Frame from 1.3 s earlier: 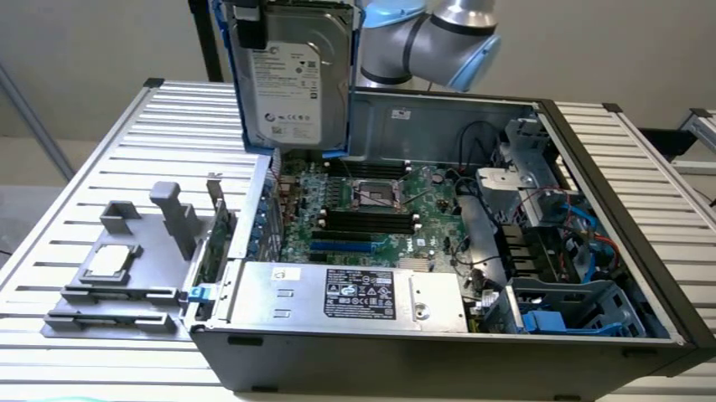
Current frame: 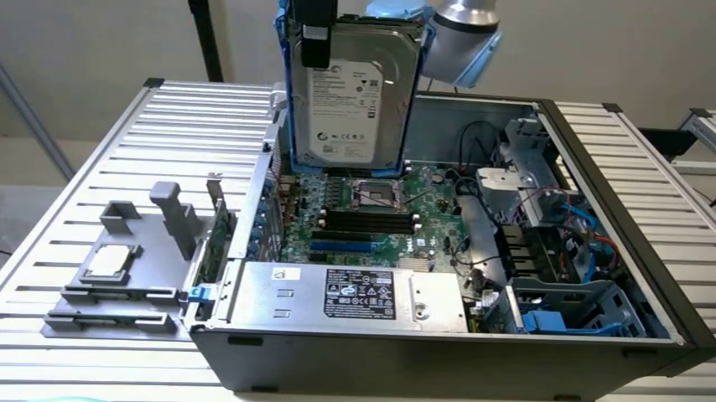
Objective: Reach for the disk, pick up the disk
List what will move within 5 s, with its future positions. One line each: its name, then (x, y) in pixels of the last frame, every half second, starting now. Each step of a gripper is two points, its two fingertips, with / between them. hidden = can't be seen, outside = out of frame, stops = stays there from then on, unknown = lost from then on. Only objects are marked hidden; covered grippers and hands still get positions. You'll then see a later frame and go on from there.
hard disk in blue caddy: (351, 97) (378, 103) (406, 110) (435, 117) (463, 125) (490, 134) (518, 142) (545, 150) (569, 159) (592, 169) (615, 177)
gripper: (319, 48)/(317, 62) (344, 55)/(344, 70) (371, 62)/(373, 77) (399, 68)/(403, 84) (429, 75)/(434, 92) (459, 83)/(466, 100) (488, 90)/(497, 108) (514, 98)/(525, 117) (541, 106)/(553, 127) (568, 115)/(582, 136) (596, 124)/(613, 147)

